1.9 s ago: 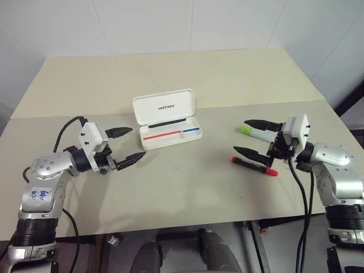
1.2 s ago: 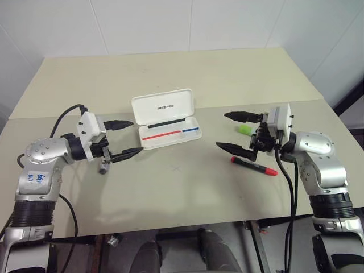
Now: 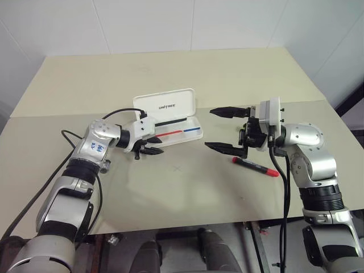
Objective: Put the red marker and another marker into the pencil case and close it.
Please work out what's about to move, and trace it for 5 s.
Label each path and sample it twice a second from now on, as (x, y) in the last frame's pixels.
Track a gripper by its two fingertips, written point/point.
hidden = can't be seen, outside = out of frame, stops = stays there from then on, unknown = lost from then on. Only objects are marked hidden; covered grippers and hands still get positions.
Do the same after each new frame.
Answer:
white pencil case: (168, 119) (168, 117) (180, 130) (183, 145) (183, 149) (183, 149) (183, 149) (182, 149) (180, 149) stops
red and black marker: (255, 166) (255, 166) (255, 166) (255, 166) (255, 166) (255, 166) (255, 166) (253, 166) (251, 166) (242, 153) (214, 156)
left gripper: (162, 142)/(164, 151) (161, 140)/(163, 144) (167, 155)/(168, 160) (169, 170)/(170, 175) (174, 171)/(173, 182) (177, 158)/(177, 181) (151, 143)/(153, 173) (133, 137)/(135, 170) (125, 136)/(128, 169) (122, 135)/(125, 167) (118, 138)/(123, 170)
right gripper: (209, 111)/(204, 143) (209, 110)/(204, 143) (226, 122)/(222, 154) (240, 126)/(233, 156) (240, 127)/(232, 156) (237, 131)/(232, 160) (245, 146)/(240, 170) (250, 158)/(246, 177) (247, 161)/(245, 169) (238, 148)/(237, 156) (209, 147)/(210, 158)

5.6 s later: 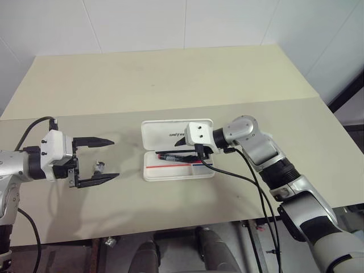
pale marker with green cap: hidden hidden hidden (257, 133) (253, 131) (252, 131) (251, 131) (249, 131) (235, 135) (196, 160) (164, 166)
small grey pencil sharpener: (99, 168) (99, 168) (99, 168) (98, 169) (96, 171) (95, 171) (94, 172) (93, 172) (92, 172) (96, 170) (97, 169)
left gripper: (114, 143)/(119, 174) (114, 140)/(120, 172) (105, 151)/(117, 176) (126, 147)/(135, 177) (145, 130)/(153, 162) (144, 124)/(154, 155) (137, 128)/(146, 159) (130, 133)/(139, 162) (124, 138)/(132, 166) (125, 143)/(131, 171) (123, 147)/(130, 175)
right gripper: (175, 146)/(177, 160) (159, 135)/(166, 167) (179, 123)/(185, 160) (244, 114)/(238, 135) (256, 122)/(249, 140) (258, 123)/(251, 140) (256, 126)/(252, 138) (255, 128)/(252, 137) (240, 131)/(241, 141) (202, 153)/(205, 164) (170, 158)/(172, 169)

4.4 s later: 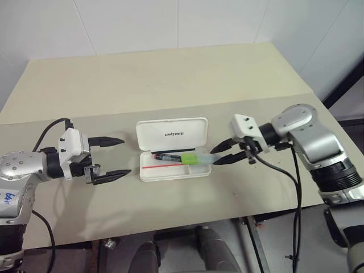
pale marker with green cap: (204, 159) (163, 165) (165, 168) (166, 170) (168, 171) (169, 172) (169, 172) (169, 172) (171, 172) stops
small grey pencil sharpener: (96, 171) (97, 169) (97, 169) (97, 169) (97, 169) (97, 169) (97, 169) (97, 169) (99, 168) (101, 168) (109, 173)
left gripper: (125, 142)/(131, 170) (123, 147)/(130, 175) (123, 148)/(130, 176) (123, 148)/(130, 176) (122, 146)/(130, 175) (114, 149)/(125, 175) (94, 159)/(114, 176) (75, 169)/(102, 177) (86, 165)/(110, 171) (96, 165)/(108, 168) (108, 170)/(114, 174)
right gripper: (210, 152)/(213, 163) (169, 158)/(172, 169) (171, 161)/(173, 172) (170, 160)/(174, 174) (166, 155)/(171, 176) (166, 143)/(172, 170) (173, 119)/(176, 151) (181, 96)/(181, 132) (185, 99)/(184, 136) (189, 102)/(190, 140) (203, 109)/(203, 143)

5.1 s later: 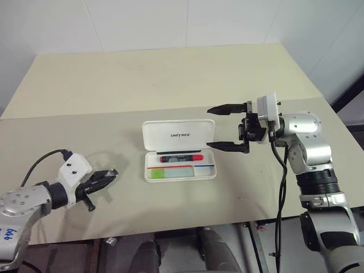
white pencil case: (180, 150) (182, 150) (184, 150) (185, 150) (185, 150) (186, 150) (185, 150) (185, 150) (185, 150) (184, 152) (184, 161)
small grey pencil sharpener: (110, 175) (149, 166) (187, 158) (204, 161) (211, 166) (212, 169) (212, 171) stops
left gripper: (111, 171)/(116, 176) (149, 162)/(153, 169) (187, 154)/(190, 162) (202, 157)/(206, 165) (209, 161)/(213, 168) (203, 148)/(205, 166) (187, 131)/(191, 160) (150, 126)/(152, 139) (135, 111)/(136, 114) (150, 122)/(150, 125) (158, 137)/(159, 140)
right gripper: (206, 111)/(206, 144) (225, 122)/(221, 153) (243, 132)/(236, 163) (249, 136)/(239, 167) (251, 137)/(239, 168) (248, 132)/(236, 163) (238, 126)/(227, 158) (231, 118)/(223, 150) (225, 113)/(218, 143) (224, 109)/(216, 139) (224, 110)/(215, 140)

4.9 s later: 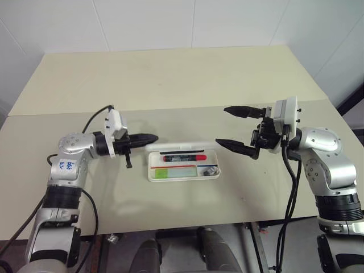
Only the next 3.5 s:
left gripper: (158, 136)/(158, 139) (161, 141)/(162, 143) (165, 146)/(165, 148) (162, 146)/(162, 149) (168, 150)/(169, 152) (174, 154)/(174, 156) (184, 162)/(184, 164) (181, 161)/(181, 163)
right gripper: (224, 109)/(215, 140) (224, 113)/(215, 142) (225, 116)/(215, 145) (228, 117)/(218, 145) (230, 118)/(220, 146) (228, 122)/(220, 155) (226, 126)/(221, 159) (226, 123)/(219, 154)

